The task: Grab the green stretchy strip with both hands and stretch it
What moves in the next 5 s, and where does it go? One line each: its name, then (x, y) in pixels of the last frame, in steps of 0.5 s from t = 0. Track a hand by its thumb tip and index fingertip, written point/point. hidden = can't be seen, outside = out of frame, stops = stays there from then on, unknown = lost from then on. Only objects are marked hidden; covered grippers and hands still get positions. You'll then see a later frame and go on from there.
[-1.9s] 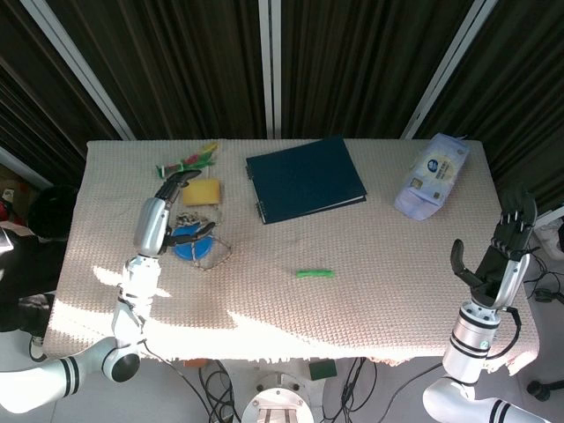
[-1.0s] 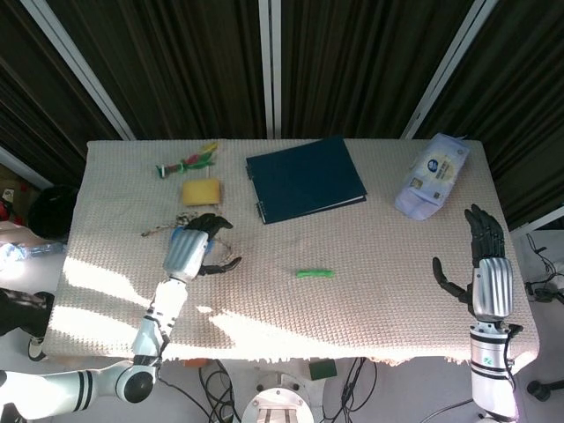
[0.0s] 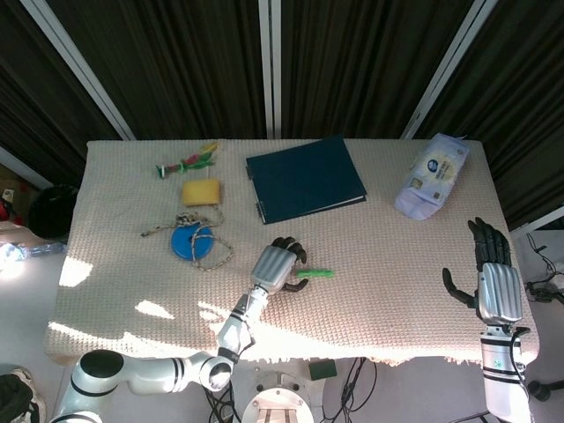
left robot hand: (308, 280)/(304, 262) (306, 279)/(302, 266) (304, 278)/(300, 269) (303, 278)/(300, 270) (302, 275)/(300, 269) (302, 276)/(301, 269) (302, 276)/(302, 270) (301, 275)/(300, 269) (298, 274)/(298, 267) stops
right robot hand: (445, 268)/(469, 221) (444, 269)/(468, 222) (443, 270)/(466, 222) (442, 270)/(464, 224) (441, 270)/(463, 225) (429, 275)/(447, 229) (389, 277)/(390, 242) (358, 277)/(354, 252) (335, 278)/(331, 255) (324, 280)/(320, 259) (320, 281)/(318, 265)

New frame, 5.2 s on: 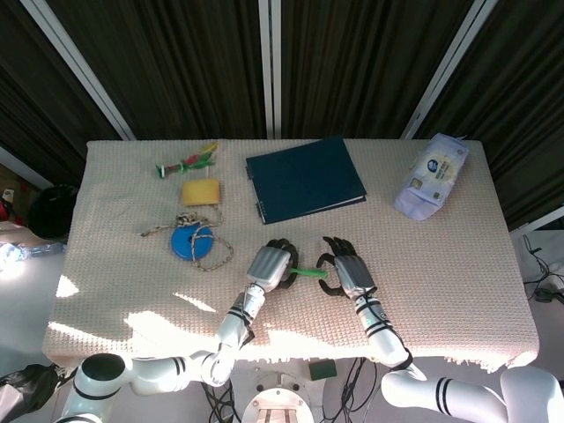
green stretchy strip: (309, 272) (309, 272) (308, 272) (308, 271) (309, 265) (309, 248) (310, 247) (310, 248) (310, 249) (311, 249) (292, 248)
left robot hand: (294, 273)/(294, 267) (294, 273)/(294, 267) (293, 273)/(293, 267) (293, 272)/(293, 267) (293, 269)/(293, 263) (296, 253)/(296, 247) (294, 253)/(294, 247) (291, 253)/(291, 247) (290, 254)/(290, 247) (287, 253)/(287, 247) (276, 251)/(276, 245)
right robot hand: (320, 280)/(318, 266) (320, 279)/(319, 268) (320, 277)/(320, 269) (322, 275)/(322, 268) (321, 269)/(323, 262) (321, 254)/(323, 247) (324, 251)/(325, 244) (327, 250)/(329, 243) (329, 250)/(331, 244) (332, 249)/(334, 243) (339, 248)/(340, 242)

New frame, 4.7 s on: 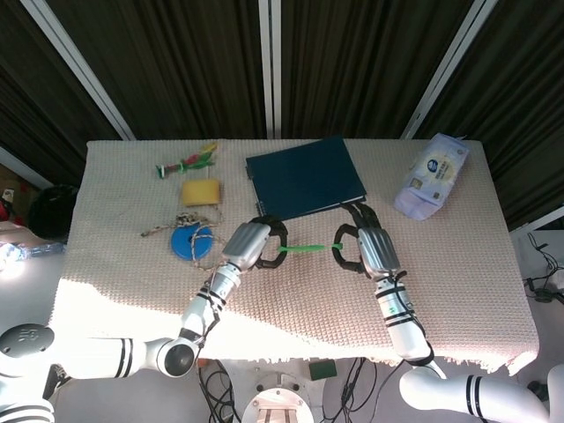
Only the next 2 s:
green stretchy strip: (309, 248) (281, 249) (266, 247) (253, 246) (248, 245)
left robot hand: (284, 252)/(284, 246) (271, 250)/(271, 244) (257, 249)/(257, 243) (245, 247)/(245, 241) (241, 247)/(241, 241)
right robot hand: (335, 249)/(337, 242) (341, 248)/(343, 241) (345, 248)/(347, 241) stops

